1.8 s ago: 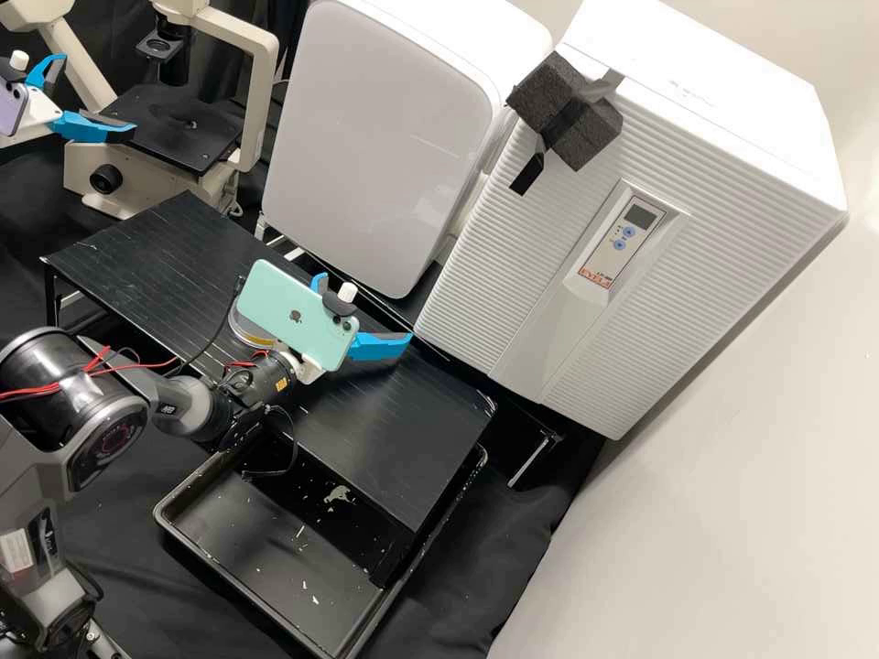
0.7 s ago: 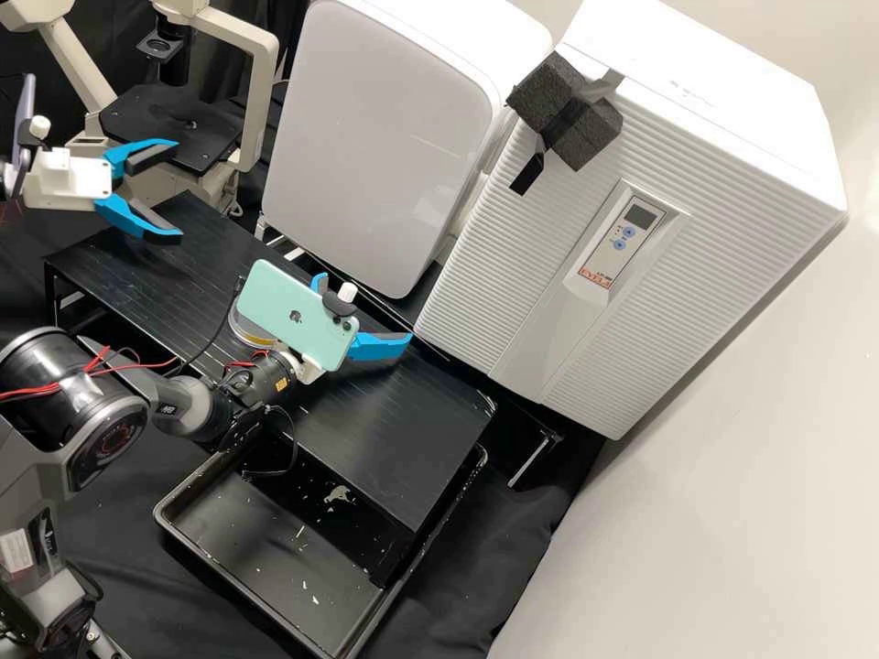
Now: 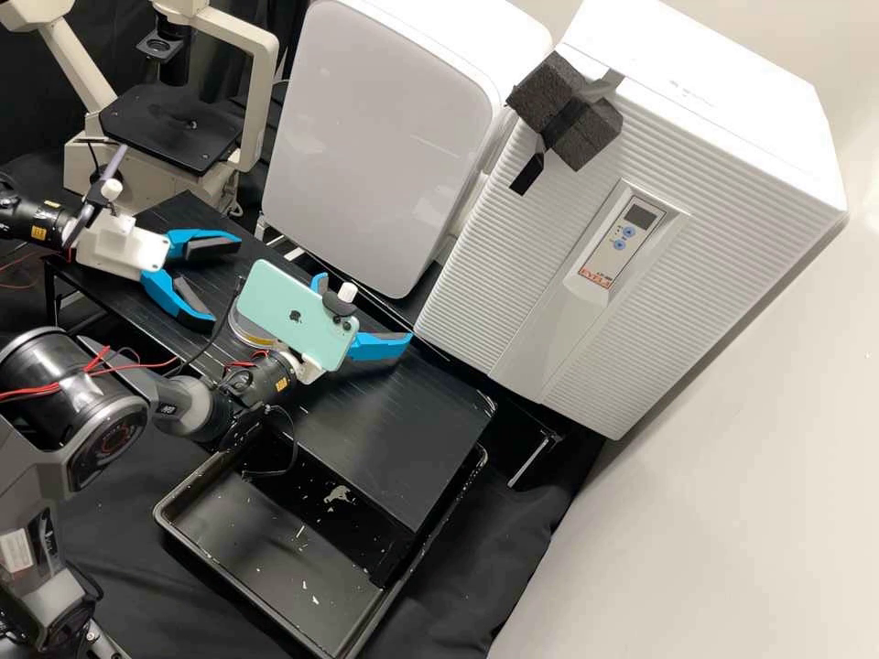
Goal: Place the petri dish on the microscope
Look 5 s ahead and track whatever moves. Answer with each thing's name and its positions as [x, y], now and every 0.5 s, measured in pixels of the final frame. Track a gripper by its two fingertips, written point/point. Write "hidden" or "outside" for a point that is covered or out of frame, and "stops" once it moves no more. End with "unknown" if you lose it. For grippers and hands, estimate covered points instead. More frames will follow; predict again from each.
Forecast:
clear petri dish lid with yellow tape: [262, 317] [262, 317] [262, 317] [262, 317] [262, 317] [262, 317] [263, 317] [263, 316] [264, 316] [263, 312] [247, 279]
clear petri dish base: [261, 324] [261, 324] [261, 324] [261, 324] [261, 324] [261, 324] [261, 324] [262, 323] [262, 323] [261, 319] [249, 300]
left gripper: [242, 242]/[216, 320] [250, 257]/[216, 331] [261, 265]/[222, 342] [273, 273]/[229, 353] [279, 277]/[237, 356] [280, 279]/[239, 357] [280, 280]/[242, 355] [279, 283]/[248, 351] [278, 286]/[253, 347] [276, 284]/[254, 343] [257, 251]/[241, 305]

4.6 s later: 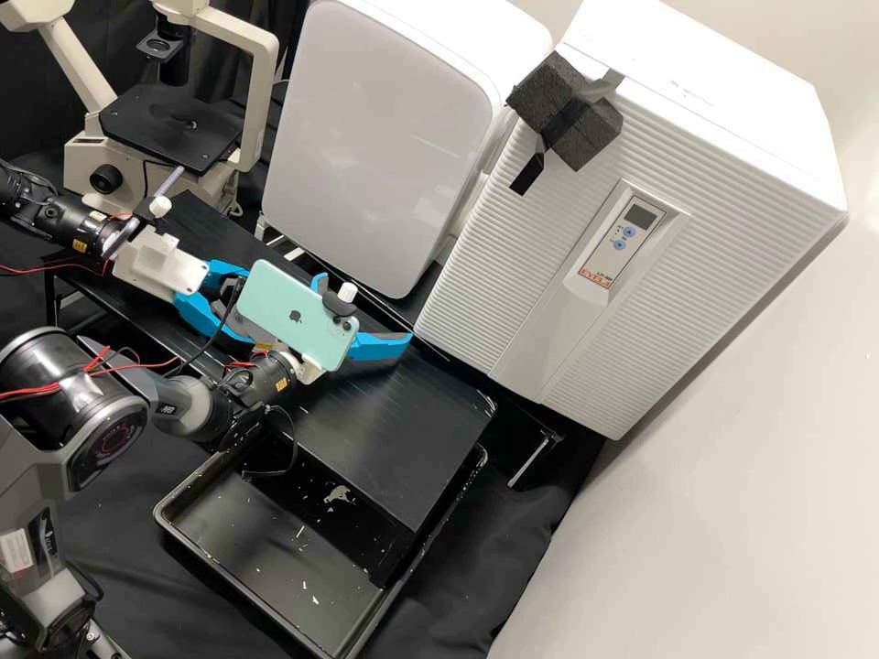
clear petri dish lid with yellow tape: [262, 312] [243, 271] [223, 230] [225, 231] [230, 247] [229, 251] stops
clear petri dish base: [261, 318] [246, 296] [231, 273] [225, 264] stops
left gripper: [276, 283]/[254, 342] [253, 243]/[238, 296] [229, 204]/[222, 249] [231, 204]/[225, 247] [237, 218]/[230, 264] [235, 221]/[229, 269] [233, 219]/[226, 274] [229, 217]/[222, 279] [230, 216]/[220, 287] [233, 217]/[221, 295] [236, 221]/[225, 294]

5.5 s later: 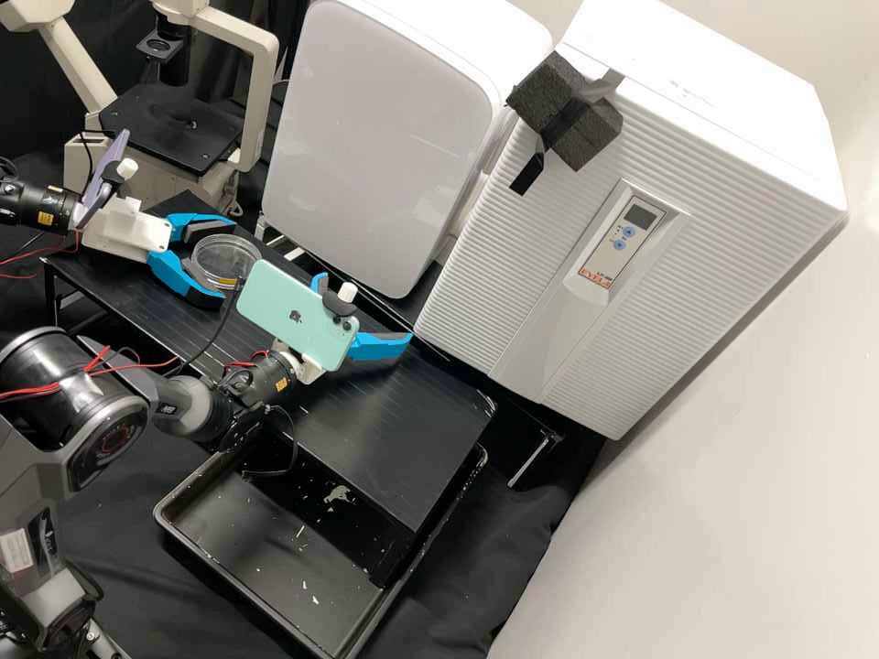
clear petri dish lid with yellow tape: [227, 257] [227, 257] [223, 251] [219, 245] [212, 233] [193, 198] [173, 163] [159, 131] [163, 111] [172, 107] [170, 106]
clear petri dish base: [225, 264] [225, 262] [221, 256] [217, 250] [210, 239] [191, 203] [172, 168] [157, 136] [162, 117] [170, 113] [169, 111]
left gripper: [236, 222]/[225, 295] [239, 227]/[232, 288] [235, 221]/[229, 280] [230, 216]/[225, 272] [221, 205]/[220, 258] [196, 171]/[205, 221] [170, 137]/[191, 184] [150, 106]/[181, 151] [152, 87]/[188, 130] [161, 84]/[198, 126] [158, 82]/[195, 125]

